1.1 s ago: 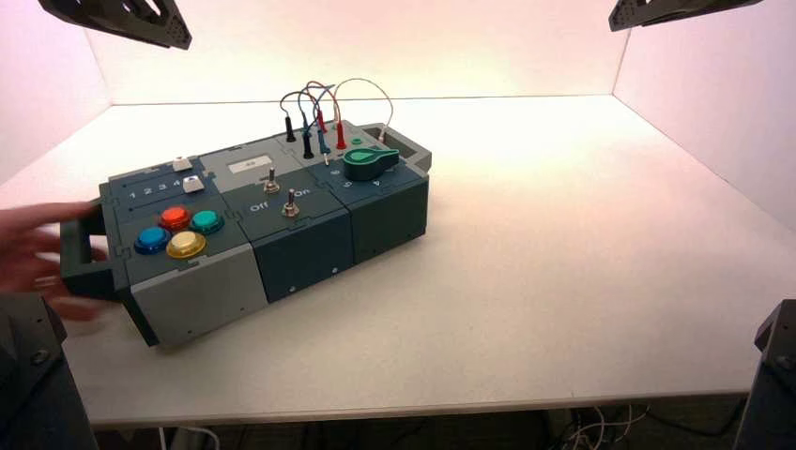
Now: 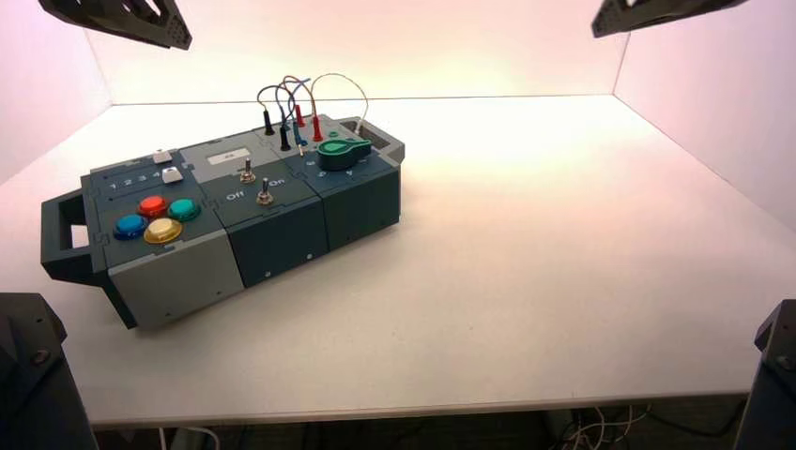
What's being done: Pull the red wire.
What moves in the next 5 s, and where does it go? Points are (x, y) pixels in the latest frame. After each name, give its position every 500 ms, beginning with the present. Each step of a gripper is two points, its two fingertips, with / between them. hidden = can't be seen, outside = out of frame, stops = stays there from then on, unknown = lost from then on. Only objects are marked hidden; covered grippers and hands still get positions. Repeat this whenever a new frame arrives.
robot's left gripper: (143, 32)/(182, 39) (137, 39)/(176, 43) (121, 2)/(162, 6) (119, 4)/(160, 8) (122, 14)/(163, 18) stops
robot's right gripper: (593, 27)/(655, 20) (522, 41)/(576, 29) (388, 51)/(437, 37) (333, 93)/(378, 77) (310, 110)/(354, 93) (301, 119)/(343, 103) (313, 124)/(332, 116) (321, 120)/(322, 120) (321, 117)/(322, 117) (316, 92)/(317, 92) (320, 98)/(342, 88)

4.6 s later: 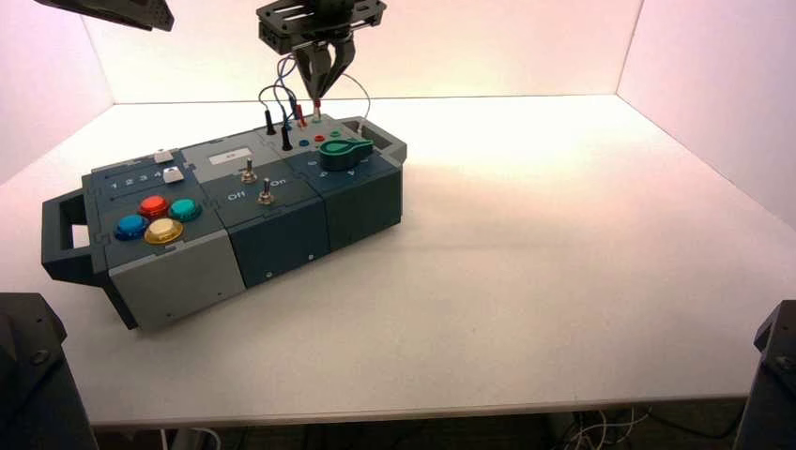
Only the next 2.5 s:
robot's left gripper: (123, 15)/(164, 19) (123, 15)/(164, 19) (123, 15)/(164, 19) (123, 15)/(164, 19) (132, 32)/(171, 37) (131, 31)/(171, 37)
robot's right gripper: (320, 88)/(321, 88) (315, 103)/(354, 85) (330, 71)/(379, 50) (400, 52)/(453, 29) (451, 57)/(504, 32) (450, 60)/(504, 36)

